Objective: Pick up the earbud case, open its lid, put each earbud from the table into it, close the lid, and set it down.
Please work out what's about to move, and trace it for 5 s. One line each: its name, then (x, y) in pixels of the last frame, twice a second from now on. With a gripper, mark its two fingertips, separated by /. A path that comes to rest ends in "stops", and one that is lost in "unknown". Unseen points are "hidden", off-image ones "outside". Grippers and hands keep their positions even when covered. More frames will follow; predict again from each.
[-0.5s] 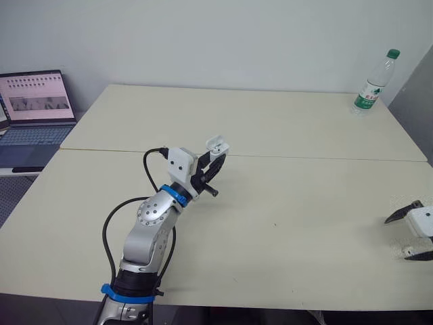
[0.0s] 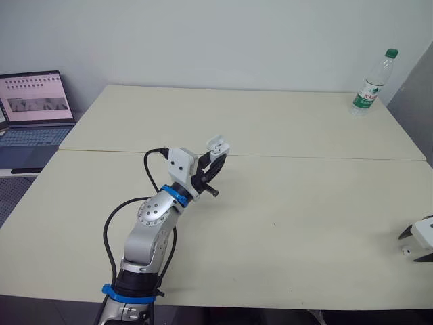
white earbud case: (218, 147) (218, 146) (218, 146) (218, 145) (220, 138) (222, 133) (223, 133) (224, 133) (228, 136) (241, 148) (245, 153)
white earbud: (407, 251) (407, 251) (407, 251) (337, 195) (255, 135) (227, 120) (227, 128) (227, 132) (230, 136) (245, 148) (253, 154)
left gripper: (215, 150)/(226, 154) (215, 149)/(226, 154) (215, 148)/(225, 153) (215, 147)/(226, 152) (217, 140)/(228, 145) (219, 136)/(230, 141) (220, 136)/(232, 141) (221, 136)/(234, 141) (225, 140)/(237, 145) (238, 150)/(247, 158) (242, 153)/(251, 161)
right gripper: (398, 239)/(413, 261) (398, 242)/(410, 258) (399, 245)/(407, 255) (335, 190)/(335, 198) (258, 127)/(253, 133) (230, 108)/(224, 113) (231, 118)/(225, 123) (232, 122)/(226, 127) (234, 121)/(227, 126) (240, 114)/(238, 117) (235, 135)/(234, 137)

